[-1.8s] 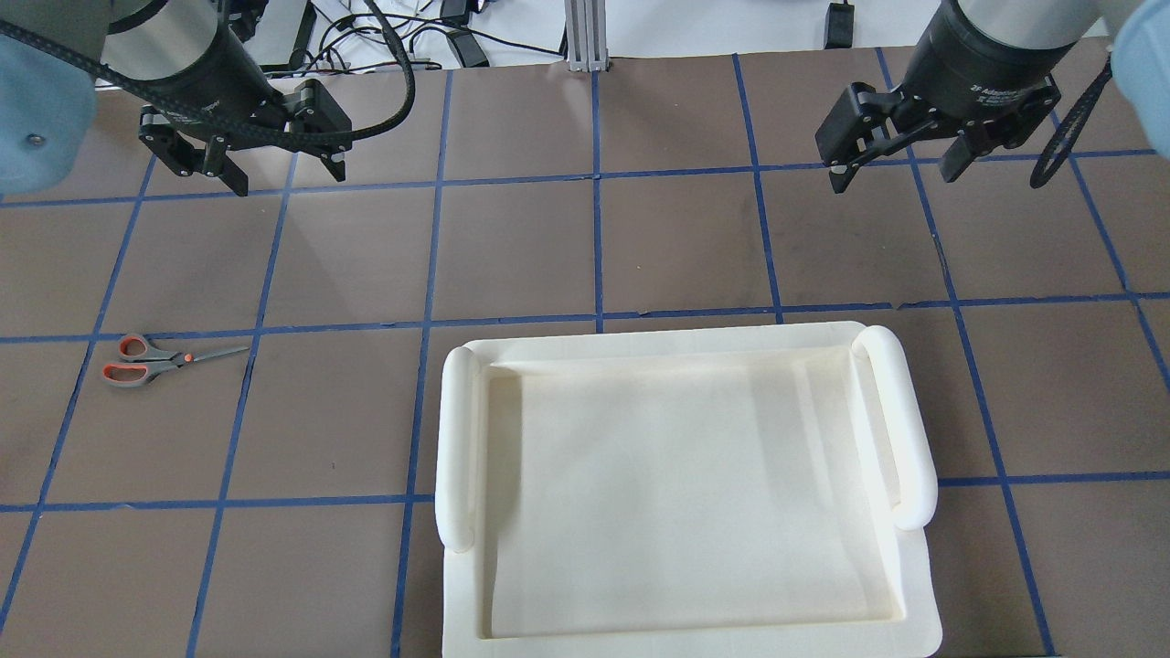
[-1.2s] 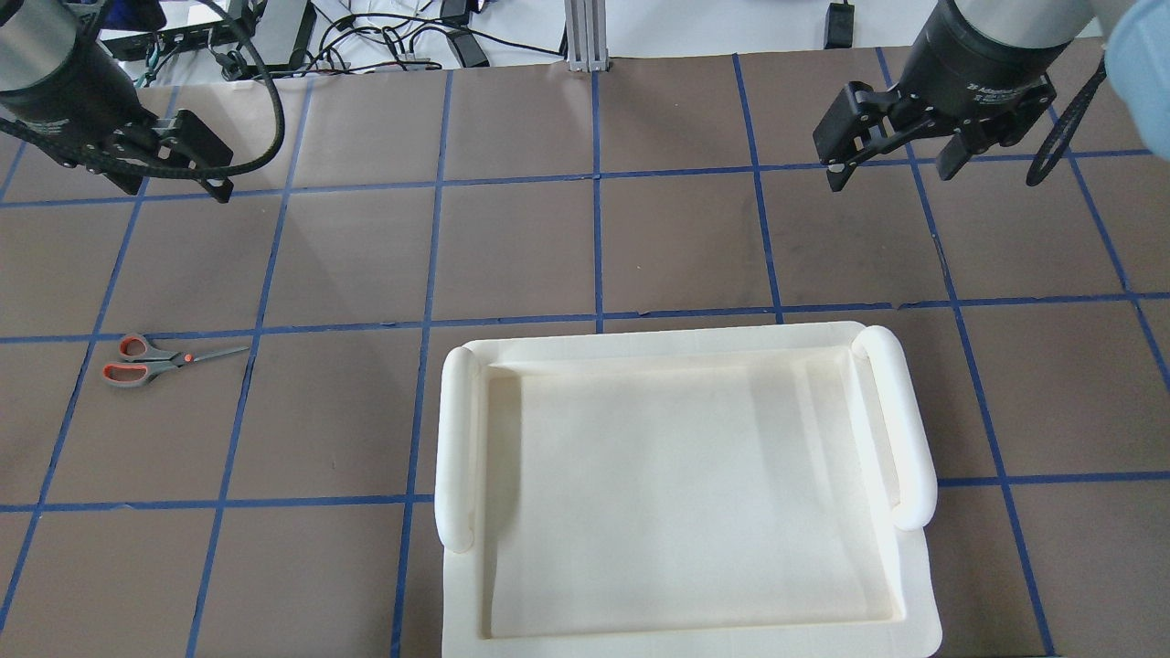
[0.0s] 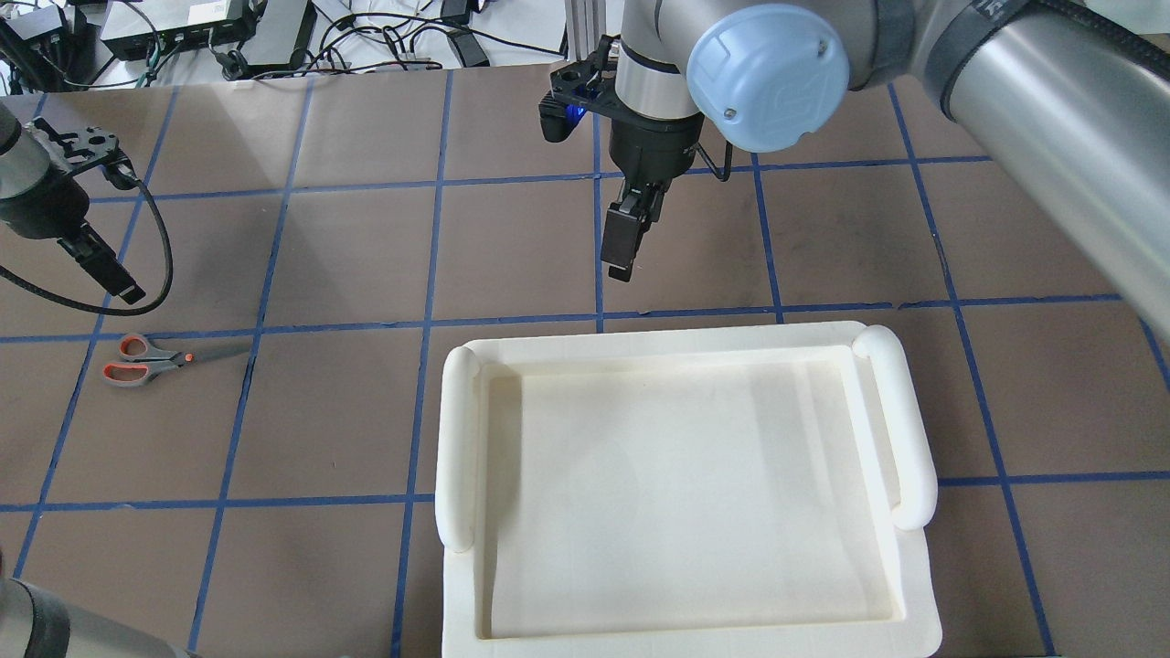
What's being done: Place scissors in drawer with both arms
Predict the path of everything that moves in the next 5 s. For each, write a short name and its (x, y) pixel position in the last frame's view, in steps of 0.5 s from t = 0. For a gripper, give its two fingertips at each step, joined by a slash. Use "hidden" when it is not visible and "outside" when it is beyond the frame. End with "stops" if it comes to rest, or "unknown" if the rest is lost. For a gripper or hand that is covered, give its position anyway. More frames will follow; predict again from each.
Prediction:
orange and grey scissors: (161, 360) (161, 360) (161, 360) (161, 360) (161, 360) (161, 360) (161, 357) (160, 353) (147, 332) (134, 310) (121, 289)
white plastic tray: (686, 493) (686, 493) (686, 493) (686, 493) (686, 493) (686, 493) (686, 493) (685, 493) (684, 483) (683, 473) (682, 462)
robot's left gripper: (106, 259)/(139, 299) (140, 264)/(155, 309) (153, 295)/(156, 344) (168, 308)/(169, 359) (174, 319)/(176, 369) (175, 323)/(178, 371) (173, 329)/(175, 374) (178, 345)/(179, 362) (173, 339)/(174, 357) (150, 314)/(152, 332) (139, 280)/(139, 299)
robot's right gripper: (621, 277)/(649, 223) (654, 308)/(648, 257) (659, 337)/(646, 295) (657, 346)/(648, 311) (654, 354)/(644, 320) (652, 362)/(643, 328) (652, 366)/(643, 331) (653, 370)/(646, 342) (650, 357)/(647, 345) (644, 321)/(641, 311) (640, 290)/(637, 280)

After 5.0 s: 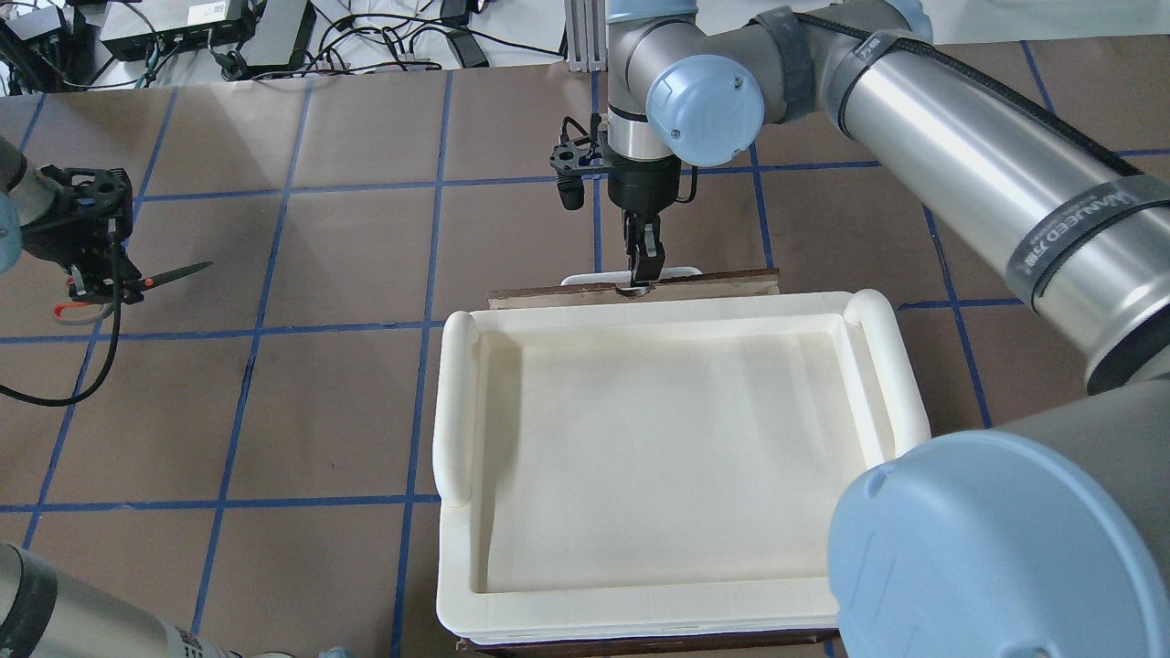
orange and grey scissors: (121, 289) (126, 259) (131, 228) (149, 202) (210, 196) (278, 203) (375, 228) (473, 253) (555, 276) (582, 295) (598, 313)
wooden drawer with white handle: (642, 358) (639, 342) (636, 325) (634, 312) stops
white plastic tray: (682, 462) (683, 466) (683, 470) (684, 474) (684, 483) (686, 493) stops
robot's left gripper: (139, 280)/(139, 299) (127, 249)/(127, 269) (137, 218)/(136, 240) (170, 196)/(168, 219) (228, 189)/(227, 212) (291, 190)/(291, 214) (388, 206)/(392, 229) (491, 240)/(497, 263) (568, 268)/(577, 292) (596, 284)/(604, 307) (607, 295)/(617, 323)
robot's right gripper: (640, 290)/(637, 280) (637, 267)/(635, 257) (631, 251)/(628, 239) (629, 245)/(626, 231) (629, 242)/(626, 221) (644, 206)/(656, 154) (745, 196)/(790, 145) (832, 249)/(919, 214) (852, 239)/(963, 222) (847, 211)/(959, 195) (839, 203)/(948, 188)

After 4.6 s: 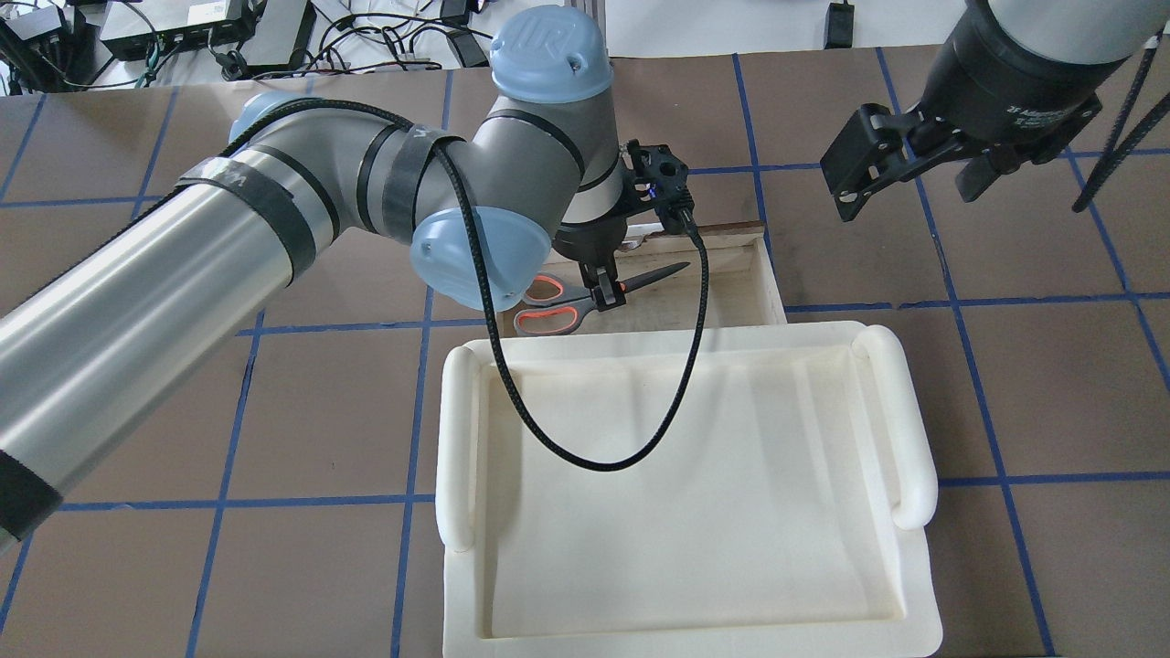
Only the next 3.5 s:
robot's left gripper: (599, 287)/(607, 310) (608, 294)/(618, 323) (567, 235)/(593, 292) (406, 190)/(447, 238) (331, 186)/(399, 213) (279, 186)/(365, 197) (228, 194)/(320, 193) (230, 196)/(321, 194)

